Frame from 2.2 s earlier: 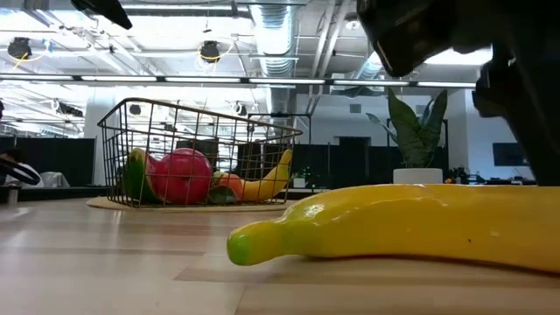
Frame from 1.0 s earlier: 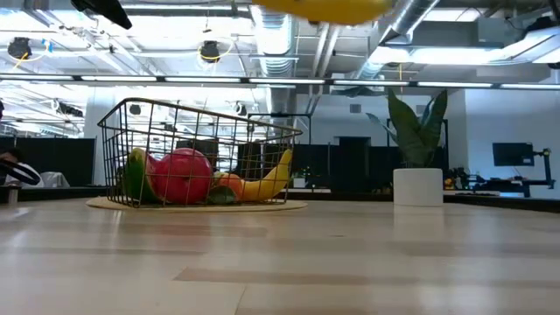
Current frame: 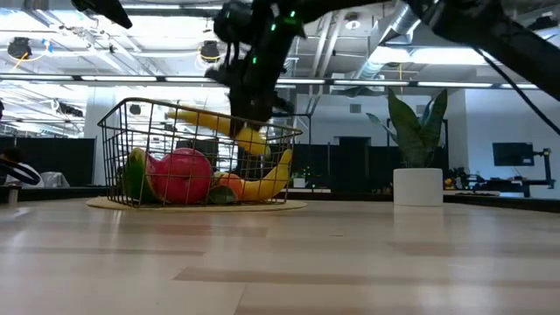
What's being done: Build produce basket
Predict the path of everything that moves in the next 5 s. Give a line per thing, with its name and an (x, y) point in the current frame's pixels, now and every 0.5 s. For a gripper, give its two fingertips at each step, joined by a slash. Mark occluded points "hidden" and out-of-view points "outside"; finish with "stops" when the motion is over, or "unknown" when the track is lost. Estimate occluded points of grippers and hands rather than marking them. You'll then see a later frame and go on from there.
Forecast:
yellow banana with green tip: (220, 128) (227, 145) (238, 160) (243, 165) stops
robot's right gripper: (232, 136)/(241, 138) (243, 161)/(252, 162) (238, 147)/(269, 151) (301, 19)/(331, 42) outside outside outside outside outside outside outside

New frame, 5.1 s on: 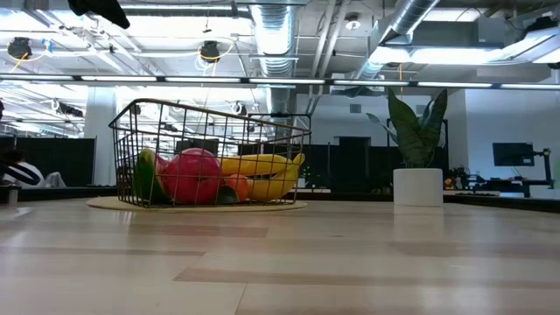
green apple: (558, 171) (476, 179) (453, 182) (474, 179) (396, 179) (372, 181) stops
robot's left gripper: (128, 27)/(128, 27) (128, 27)/(128, 27) (128, 26)/(128, 26) (127, 26)/(127, 26) (128, 27)/(128, 27) (127, 26)/(127, 26) (126, 26)/(126, 26) (131, 33)/(131, 33) (153, 22)/(153, 22) (176, 38)/(176, 38) (220, 102)/(220, 102)
robot's right gripper: outside outside (437, 70)/(439, 70) (392, 81)/(406, 86) (396, 81)/(415, 86) (465, 83)/(484, 82) (529, 67)/outside outside outside (534, 48)/(535, 48) (457, 153)/(457, 153)

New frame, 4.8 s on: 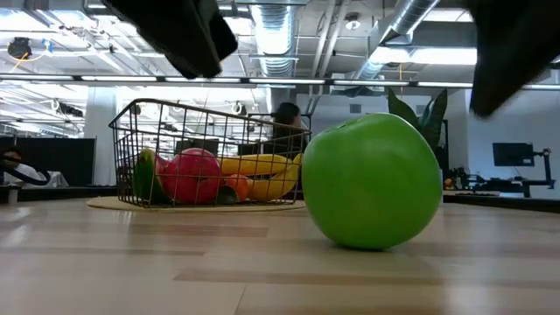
green apple: (372, 181) (372, 181) (372, 181) (372, 181) (372, 181) (372, 181) (365, 180) (408, 179) (528, 186) (556, 184) (555, 185)
robot's left gripper: (208, 69)/(208, 69) (244, 90)/(244, 90) (243, 136)/(243, 136) (264, 151)/(264, 151) (281, 162)/(281, 162) (268, 211)/(268, 211) (298, 188)/(298, 188) (330, 170)/(330, 170) (313, 142)/(313, 142) (340, 117)/(340, 117) (336, 113)/(336, 113)
robot's right gripper: (480, 109)/(480, 109) (413, 160)/(413, 160) (411, 159)/(411, 159) (408, 158)/(408, 158) (412, 158)/(412, 158) (408, 157)/(408, 157) (386, 150)/(386, 150) (328, 125)/(328, 125) (399, 107)/(399, 107) outside outside

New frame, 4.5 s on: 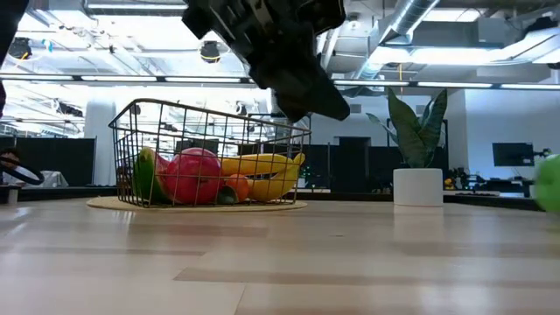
green apple: (556, 184) (555, 185) (554, 186) (551, 186) (549, 186) (545, 186) (538, 186) (483, 186) (459, 186) (442, 187) (441, 188)
robot's left gripper: (340, 117)/(340, 117) (336, 113)/(336, 113) (331, 108)/(331, 108) (322, 114)/(322, 114) (310, 111)/(310, 111) (360, 100)/(360, 100) (366, 101)/(366, 101) (341, 116)/(341, 116) (351, 120)/(351, 120) (368, 130)/(368, 130) (387, 143)/(387, 143)
robot's right gripper: outside outside (552, 86)/(552, 86) (548, 119)/(548, 119) outside outside outside (542, 203)/(542, 203) (533, 163)/(533, 163) (480, 148)/(480, 148) (446, 163)/(446, 163)

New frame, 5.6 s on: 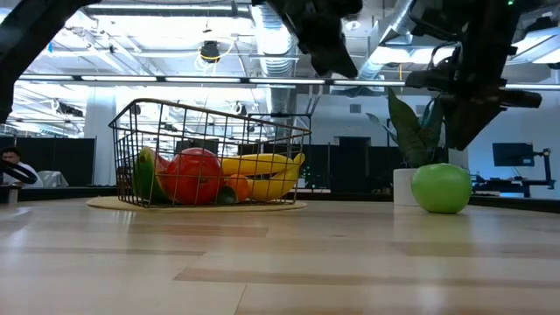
green apple: (441, 188) (441, 188) (441, 188) (440, 188) (441, 188) (442, 188) (397, 141) (317, 79) (240, 91) (242, 135) (242, 155)
robot's left gripper: (355, 79)/(355, 79) (287, 67)/(287, 67) (207, 44)/(207, 44) (152, 23)/(152, 23) (135, 16)/(135, 16) (136, 15)/(136, 15) (132, 17)/(132, 17) (126, 20)/(126, 20) (124, 21)/(124, 21) (119, 21)/(119, 21) (114, 19)/(114, 19)
robot's right gripper: (448, 149)/(456, 151) (428, 152)/(449, 157) (422, 149)/(440, 154) (424, 168)/(443, 171) (433, 171)/(445, 173) (444, 172)/(444, 172) (418, 148)/(418, 148) (325, 54)/(325, 54) (241, 82)/(241, 82) (242, 109)/(244, 110) (249, 94)/(255, 98)

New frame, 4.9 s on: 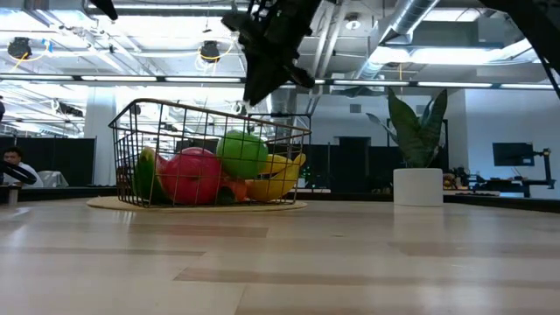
robot's left gripper: (117, 20)/(117, 20) (87, 46)/(87, 46) (94, 54)/(94, 54) (113, 70)/(113, 70) (150, 44)/(150, 44) (136, 67)/(136, 67) (125, 67)/(125, 67) (127, 70)/(127, 70) (132, 94)/(132, 94) (114, 91)/(114, 91) (115, 92)/(115, 92)
robot's right gripper: (243, 103)/(250, 107) (342, 35)/(342, 35) (415, 20)/(415, 20) (394, 56)/(394, 56) (383, 57)/(383, 57) (371, 64)/(371, 64) (402, 63)/(402, 63) (428, 84)/(428, 85) (428, 93)/(428, 93) (426, 104)/(426, 105) (425, 111)/(425, 114)

